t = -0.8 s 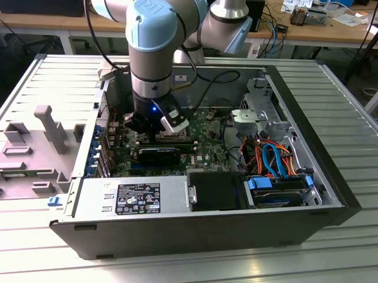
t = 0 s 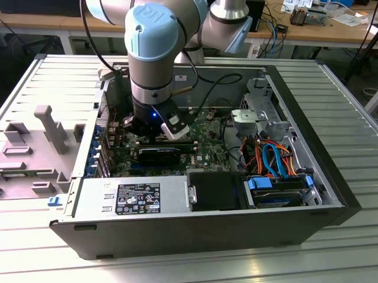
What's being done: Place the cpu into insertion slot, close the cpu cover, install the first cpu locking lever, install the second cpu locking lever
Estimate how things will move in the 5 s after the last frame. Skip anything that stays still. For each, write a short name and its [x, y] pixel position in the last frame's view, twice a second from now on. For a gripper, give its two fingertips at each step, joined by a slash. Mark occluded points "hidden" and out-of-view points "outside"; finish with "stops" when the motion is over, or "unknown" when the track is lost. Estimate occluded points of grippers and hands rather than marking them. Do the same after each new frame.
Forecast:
gripper: [153, 141]/[153, 141] [153, 140]/[153, 140] [154, 140]/[153, 140] [154, 140]/[153, 140] [154, 142]/[154, 142] [154, 140]/[154, 140] [154, 138]/[154, 138] [159, 137]/[159, 137] [165, 134]/[165, 134] [169, 129]/[168, 129] [170, 132]/[170, 132]

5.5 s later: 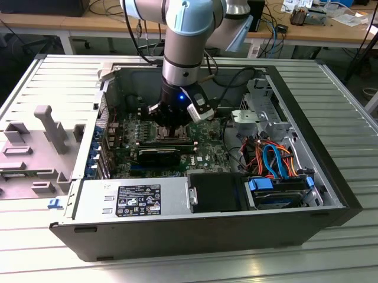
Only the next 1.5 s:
gripper: [171, 135]/[171, 135] [173, 134]/[173, 134] [173, 126]/[173, 126] [173, 125]/[173, 125]

